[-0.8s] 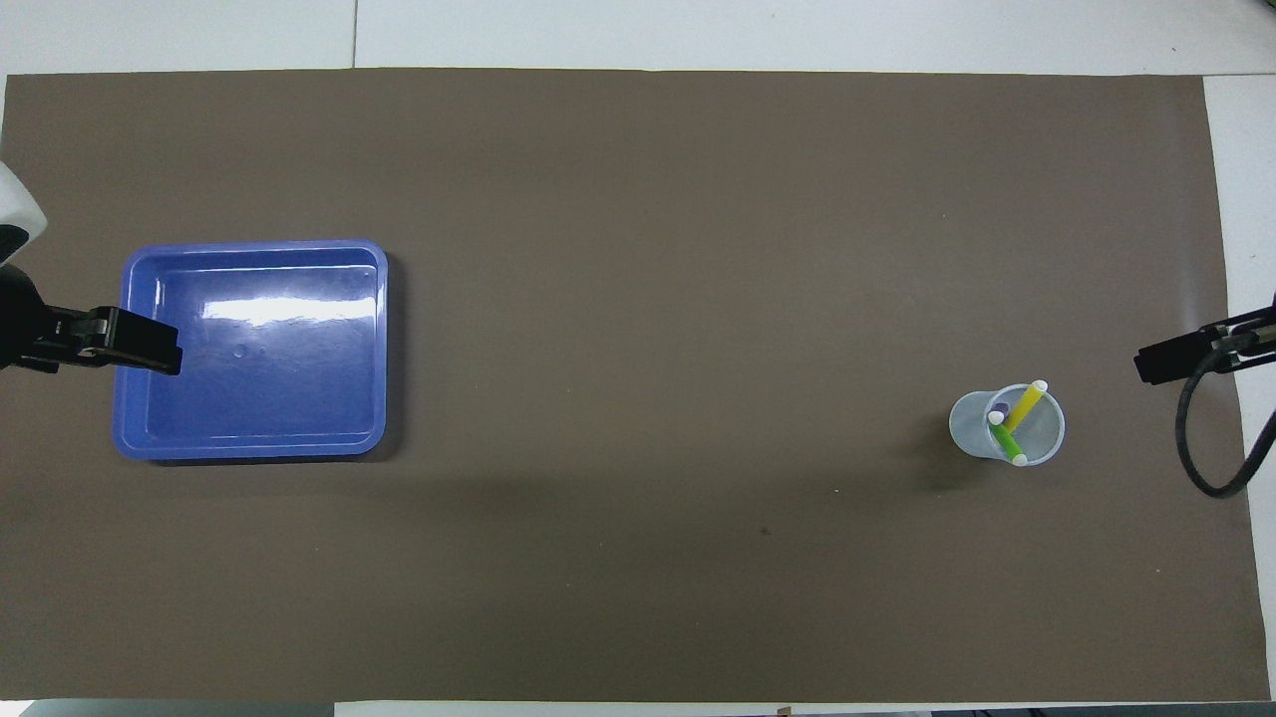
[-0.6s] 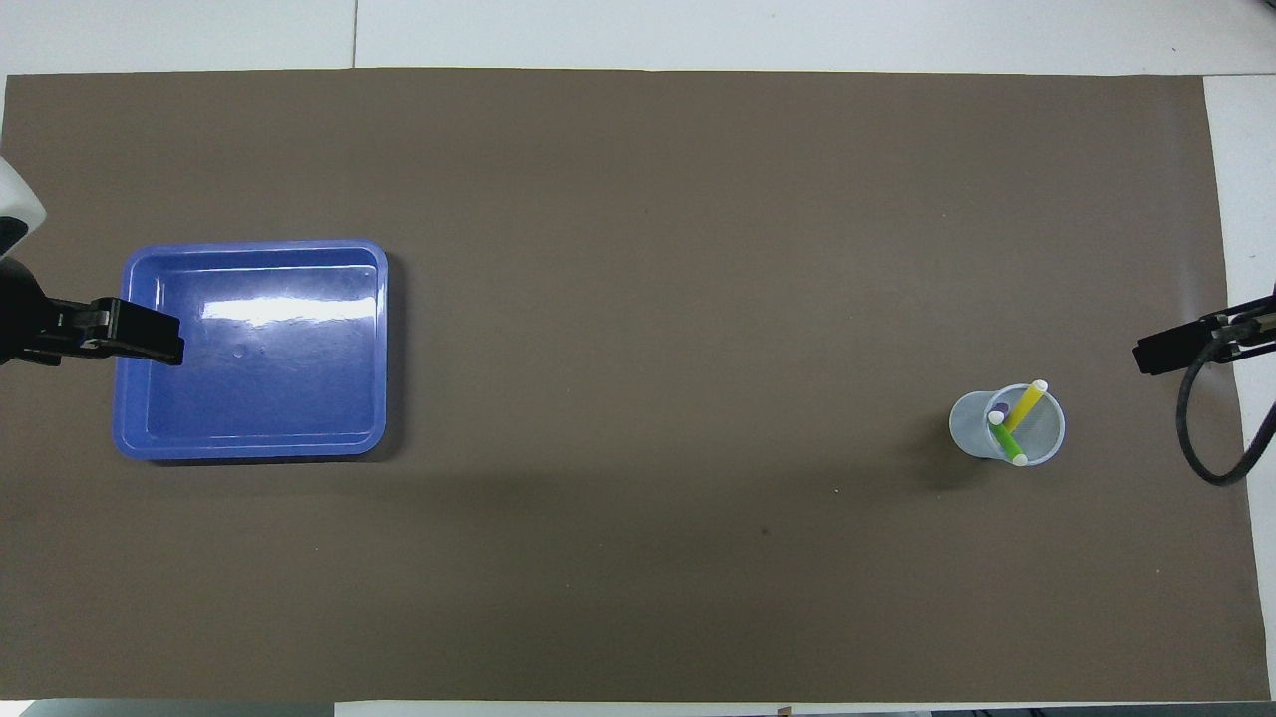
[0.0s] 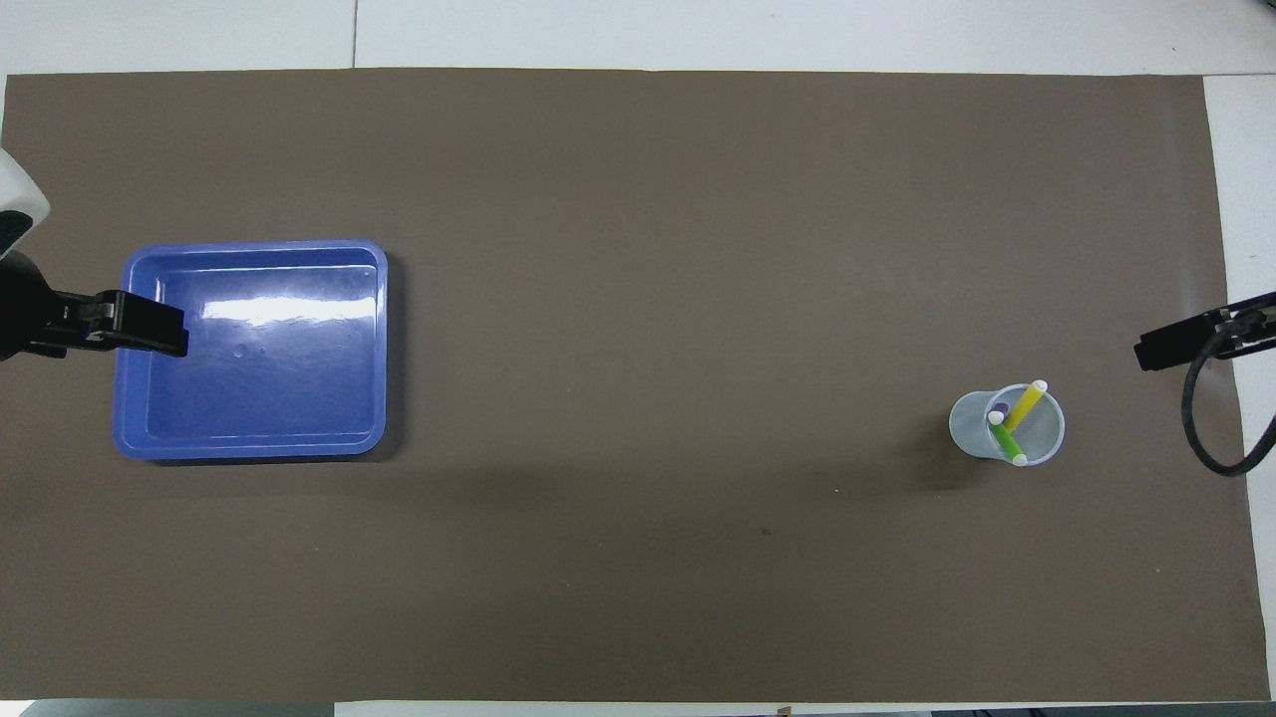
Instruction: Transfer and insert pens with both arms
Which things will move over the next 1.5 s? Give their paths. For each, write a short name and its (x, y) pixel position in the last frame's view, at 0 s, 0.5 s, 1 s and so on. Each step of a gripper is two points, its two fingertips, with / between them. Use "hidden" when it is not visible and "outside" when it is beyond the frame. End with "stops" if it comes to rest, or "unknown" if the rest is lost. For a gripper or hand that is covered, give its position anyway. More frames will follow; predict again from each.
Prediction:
robot's right gripper: (1256, 332)/(1146, 358) (1255, 320)/(1142, 341) (1270, 317)/(1153, 331) (1274, 322)/(1159, 333)

